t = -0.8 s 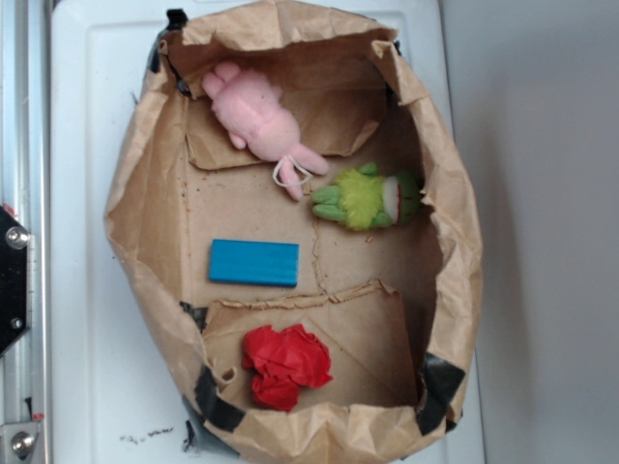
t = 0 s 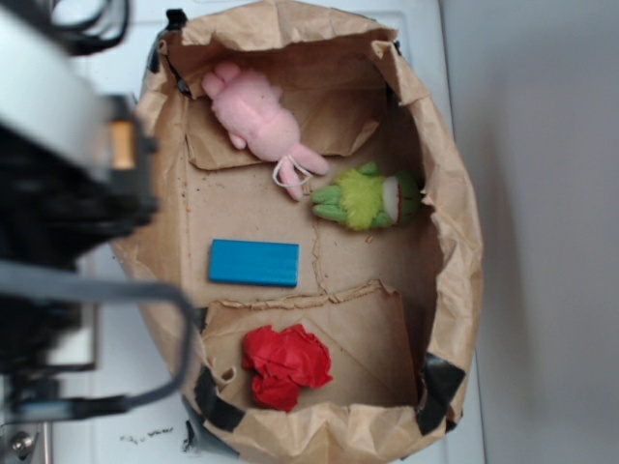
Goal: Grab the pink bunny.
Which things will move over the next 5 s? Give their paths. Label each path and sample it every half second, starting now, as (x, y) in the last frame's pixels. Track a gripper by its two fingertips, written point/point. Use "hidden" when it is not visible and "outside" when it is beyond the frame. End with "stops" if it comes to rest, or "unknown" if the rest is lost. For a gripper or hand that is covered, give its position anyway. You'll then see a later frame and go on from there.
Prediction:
black robot gripper: (53, 309)/(53, 174) (184, 261)/(184, 141) (259, 224)/(267, 117) (249, 205)/(278, 109) (239, 186)/(289, 100) (232, 175)/(290, 96) (237, 171)/(291, 96) (249, 167)/(296, 100) (255, 163)/(295, 104) (263, 161)/(296, 110) (281, 168)/(302, 121)

